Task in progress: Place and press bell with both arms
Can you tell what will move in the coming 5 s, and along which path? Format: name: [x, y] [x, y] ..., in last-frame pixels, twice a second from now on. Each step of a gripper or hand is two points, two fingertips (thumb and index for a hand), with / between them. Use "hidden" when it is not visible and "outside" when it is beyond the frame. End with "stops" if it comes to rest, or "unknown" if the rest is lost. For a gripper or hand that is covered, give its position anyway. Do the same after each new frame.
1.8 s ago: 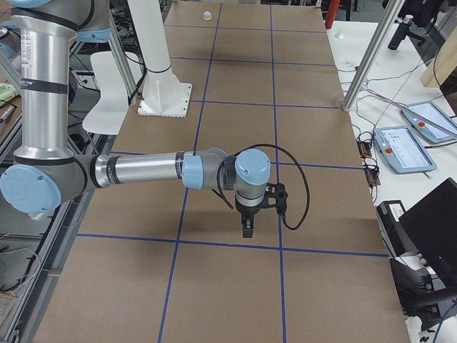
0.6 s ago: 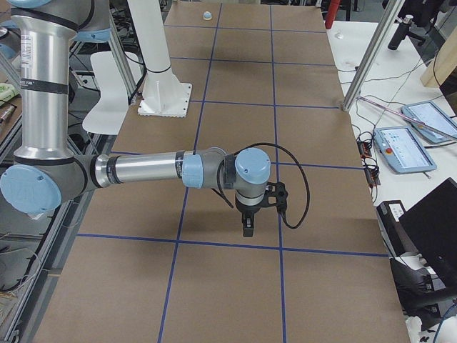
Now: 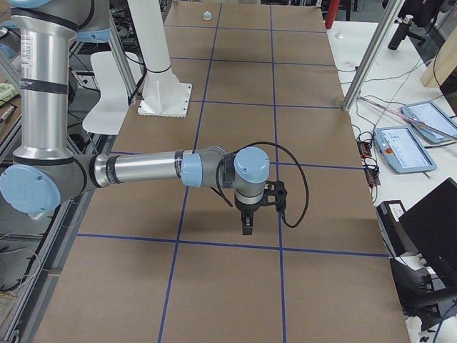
human hand: outside outside [442, 15]/[446, 21] [439, 17]/[442, 22] [434, 19]/[438, 24] [430, 19]/[434, 25] [428, 19]/[432, 25] [427, 19]/[431, 25] stops
robot's left gripper: outside outside/[239, 8] outside/[228, 8] outside/[224, 5] [209, 2]/[220, 6] [207, 7]/[218, 9] [205, 9]/[217, 12] [204, 11]/[215, 14] stops

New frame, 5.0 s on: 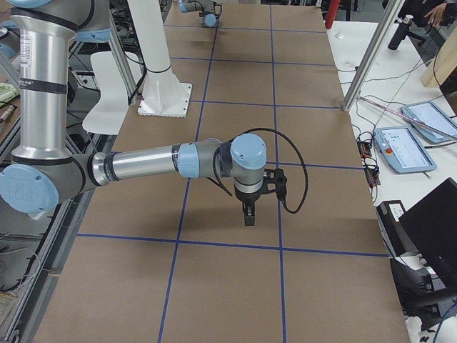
small blue and white bell: hidden hidden hidden hidden hidden hidden hidden [251, 29] [262, 44] [268, 60] [272, 76]
human hand: [424, 16]/[428, 24] [424, 16]/[429, 24] [427, 16]/[432, 21] [434, 15]/[438, 20] [442, 14]/[445, 19] [446, 13]/[449, 19] outside outside outside outside outside
robot's left gripper: [202, 13]/[213, 14] [202, 13]/[213, 15] [202, 14]/[211, 15] [201, 12]/[209, 13] [199, 6]/[207, 9] [203, 4]/[210, 9] [224, 14]/[231, 20] [245, 23]/[252, 30] [260, 40]/[264, 47] [268, 56]/[269, 61] [273, 75]/[273, 80]

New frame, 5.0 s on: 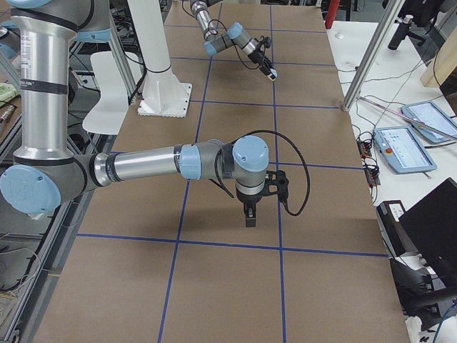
small blue and white bell: [272, 75] [274, 88] [273, 93] [272, 98] [270, 101] [267, 102] [266, 102] [266, 102] [266, 102] hidden hidden
robot's left gripper: [273, 74]/[272, 79] [276, 90]/[275, 95] [273, 96]/[272, 102] [273, 99]/[272, 106] [272, 98]/[270, 107] [275, 95]/[274, 104] [290, 86]/[290, 94] [293, 71]/[294, 78] [291, 50]/[290, 58] [283, 28]/[281, 35] [276, 15]/[273, 23]
robot's right gripper: [248, 197]/[250, 222] [248, 197]/[250, 222] [248, 197]/[250, 222] [248, 198]/[249, 223] [248, 198]/[249, 223] [249, 197]/[251, 222] [251, 195]/[254, 219] [263, 178]/[268, 200] [277, 139]/[281, 157] [274, 110]/[277, 125] [273, 92]/[274, 105]

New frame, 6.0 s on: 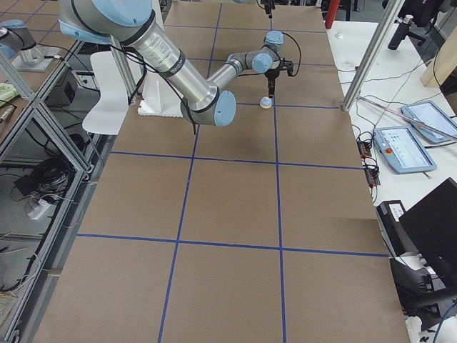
robot's left gripper: [273, 12]/[270, 20] [273, 12]/[270, 20] [273, 12]/[270, 20] [272, 12]/[270, 20] [272, 12]/[269, 20] [272, 12]/[269, 20] [269, 8]/[266, 16] outside/[258, 4] outside outside outside
robot's right gripper: [270, 88]/[271, 99] [268, 95]/[268, 98] [267, 97]/[267, 97] [266, 99]/[266, 99] [266, 99]/[266, 99] [269, 90]/[269, 90] [272, 92]/[274, 101] [275, 135]/[282, 152] [254, 191]/[261, 213] [233, 212]/[237, 236] [228, 220]/[230, 244]

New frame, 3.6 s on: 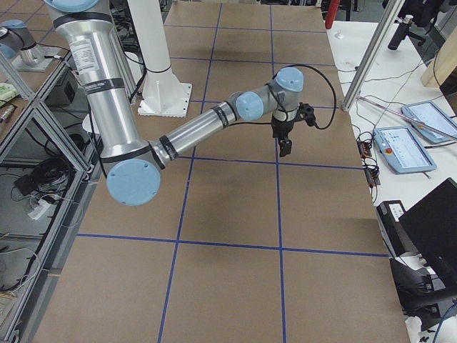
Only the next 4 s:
robot's left gripper: outside/[257, 2] outside stops
robot's right gripper: [275, 141]/[282, 159] [251, 194]/[258, 217] [232, 214]/[236, 238] [228, 220]/[230, 244] stops

